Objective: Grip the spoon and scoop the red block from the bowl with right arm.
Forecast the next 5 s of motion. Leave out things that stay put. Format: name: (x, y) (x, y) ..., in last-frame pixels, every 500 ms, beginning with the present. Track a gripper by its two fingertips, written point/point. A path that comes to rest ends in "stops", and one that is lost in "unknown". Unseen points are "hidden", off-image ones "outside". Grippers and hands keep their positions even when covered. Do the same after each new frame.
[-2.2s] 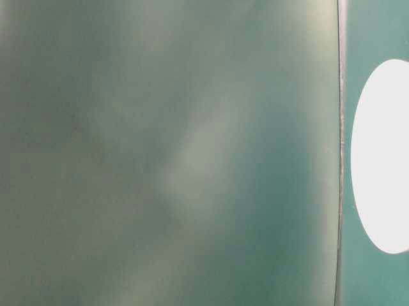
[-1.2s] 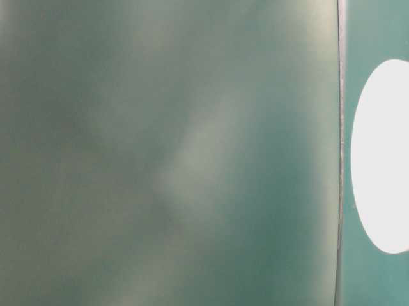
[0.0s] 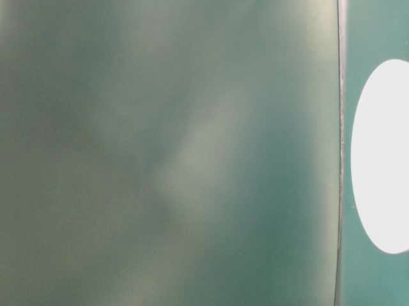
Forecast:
red plastic spoon: hidden hidden hidden hidden hidden hidden hidden hidden (305, 82) (278, 94) (307, 100)
black robot gripper: outside outside outside outside outside outside outside outside (286, 16)/(293, 14) (246, 42)/(253, 38) (268, 56)/(272, 51)

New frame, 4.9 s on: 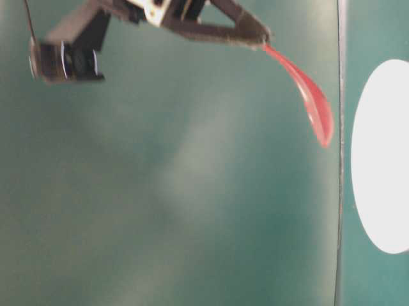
red plastic spoon: (305, 92) (331, 109) (352, 101) (365, 88) (377, 76) (382, 91) (383, 116) (384, 132) (384, 154) (382, 154) (367, 139)
small red block: hidden hidden hidden hidden hidden hidden hidden hidden (407, 220) (399, 210) (374, 180)
black robot gripper: (264, 43)/(268, 38) (292, 75)/(295, 70) (319, 74)/(321, 69) (341, 69)/(343, 63) (364, 63)/(366, 58) (373, 80)/(374, 75) (372, 103)/(373, 98) (370, 116)/(371, 112) (365, 133)/(367, 128) (360, 126)/(363, 121) (345, 97)/(349, 92)

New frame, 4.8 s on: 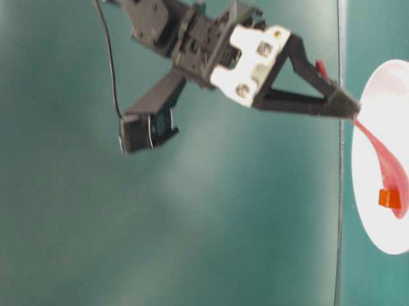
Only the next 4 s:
red plastic spoon: (380, 152) (350, 121) (331, 123) (308, 133) (259, 140) (210, 147) stops
small red block: (390, 198) (353, 156) (330, 157) (305, 169) (256, 176) (207, 184) stops
black robot gripper: (355, 114)/(359, 109) (331, 74)/(335, 70) (314, 74)/(319, 70) (292, 84)/(297, 79) (242, 91)/(249, 87) (192, 99)/(200, 95) stops

